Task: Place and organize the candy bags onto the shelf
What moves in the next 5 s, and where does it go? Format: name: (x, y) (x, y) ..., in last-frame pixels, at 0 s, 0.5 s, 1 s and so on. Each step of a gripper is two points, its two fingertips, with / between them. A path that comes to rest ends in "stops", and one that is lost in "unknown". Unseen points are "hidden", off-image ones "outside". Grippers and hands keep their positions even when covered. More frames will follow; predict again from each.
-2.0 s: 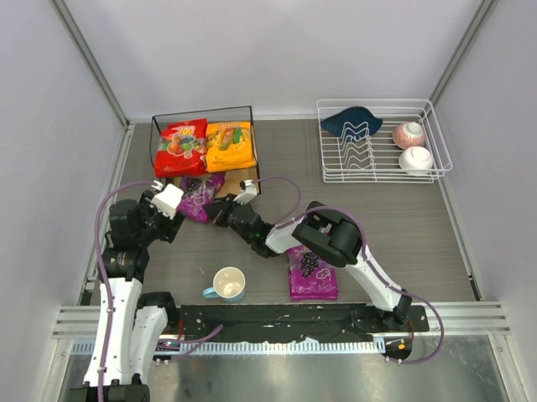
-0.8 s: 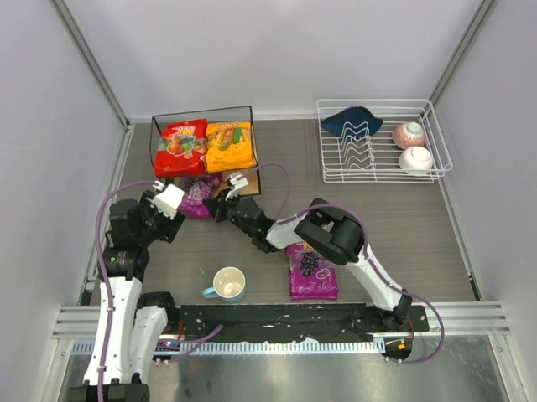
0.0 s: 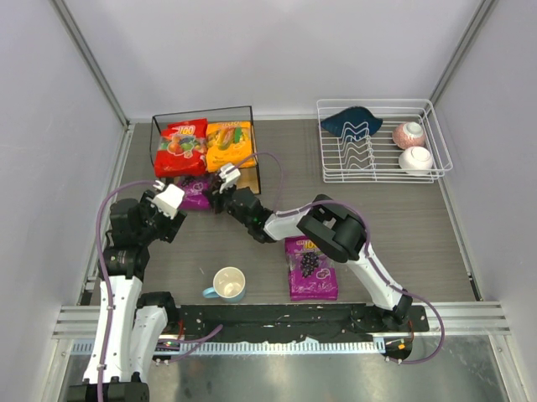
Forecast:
purple candy bag: (311, 268) (311, 268) (311, 268) (311, 268) (311, 268) (310, 266) (303, 263) (280, 253) (258, 238) (245, 219) (241, 210)
robot's right gripper: (205, 190)/(205, 190) (204, 187)/(204, 187) (207, 201)/(221, 192) (217, 203)/(236, 193) (292, 220)/(317, 226) (321, 254)/(345, 265) (316, 259)/(316, 259) (288, 246)/(289, 246) (265, 230)/(265, 230) (253, 211)/(253, 210) (248, 201)/(249, 201)

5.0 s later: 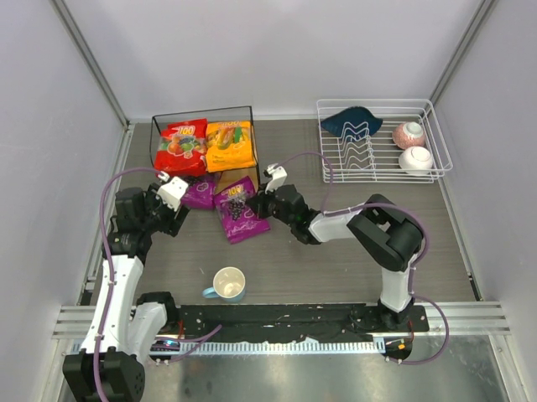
purple candy bag: (241, 209) (241, 200) (240, 195) (240, 193) (241, 192) (241, 193) (241, 193) (240, 193) (240, 192) (238, 187) (235, 180)
robot's right gripper: (248, 200)/(248, 200) (247, 191)/(248, 191) (249, 184)/(249, 184) (248, 179)/(250, 179) (247, 181)/(262, 180) (249, 193)/(264, 192) (251, 202)/(267, 200) (254, 205)/(263, 204) (255, 203)/(255, 203) (252, 194)/(252, 194) (249, 188)/(249, 188)

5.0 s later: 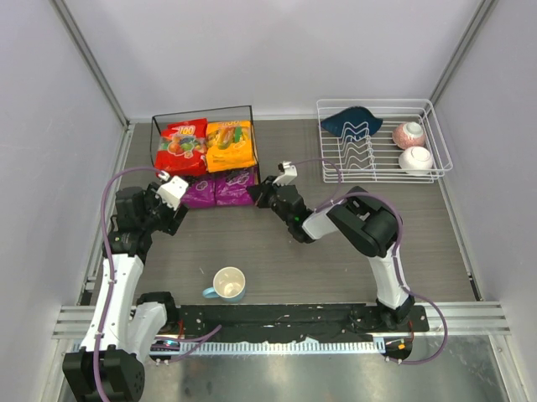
robot's right gripper: (249, 187)/(249, 187) (249, 182)/(250, 182) (249, 181)/(249, 181) (246, 180)/(257, 181) (254, 187)/(266, 188) (227, 204)/(227, 204) (212, 203)/(212, 203) (211, 202)/(211, 202) (208, 199)/(208, 199) (216, 208)/(216, 208) (234, 207)/(234, 207)

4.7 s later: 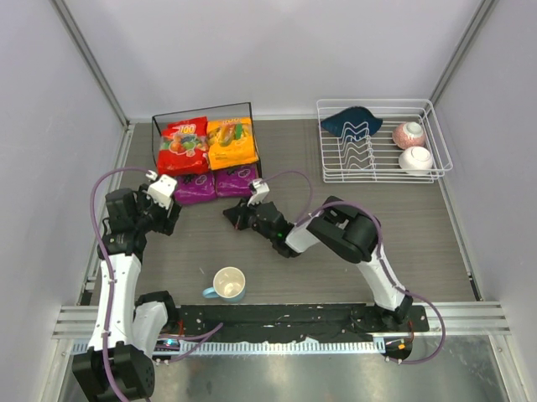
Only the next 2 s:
robot's left gripper: (159, 204)/(178, 215) (157, 202)/(182, 212) (139, 181)/(168, 186) (117, 188)/(144, 184) (106, 192)/(135, 185)
robot's right gripper: (225, 212)/(225, 212) (244, 206)/(254, 202) (298, 197)/(324, 193) (340, 193)/(371, 199) (363, 195)/(394, 208)

